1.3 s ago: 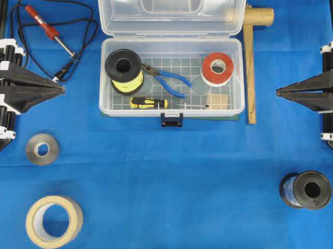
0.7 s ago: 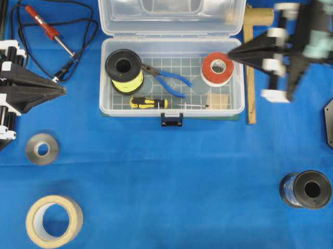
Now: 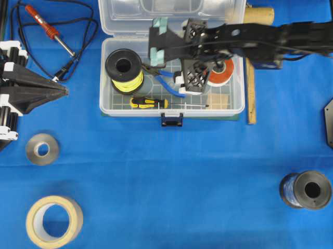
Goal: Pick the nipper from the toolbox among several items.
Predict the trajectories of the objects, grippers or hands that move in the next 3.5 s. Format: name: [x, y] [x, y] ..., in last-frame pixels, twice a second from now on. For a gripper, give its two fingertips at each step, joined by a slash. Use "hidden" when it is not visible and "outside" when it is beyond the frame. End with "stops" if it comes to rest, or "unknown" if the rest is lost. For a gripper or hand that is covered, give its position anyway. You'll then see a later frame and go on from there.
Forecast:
blue-handled nipper pliers: [166, 80] [165, 77] [161, 56] [179, 93] [179, 127] [173, 158] [172, 163] [172, 163]
robot's right gripper: [172, 77]/[176, 53] [171, 72]/[173, 63] [171, 55]/[173, 48] [183, 73]/[184, 64] [179, 155]/[179, 147] [180, 162]/[182, 152] [194, 154]/[195, 119] [267, 120]/[267, 82]

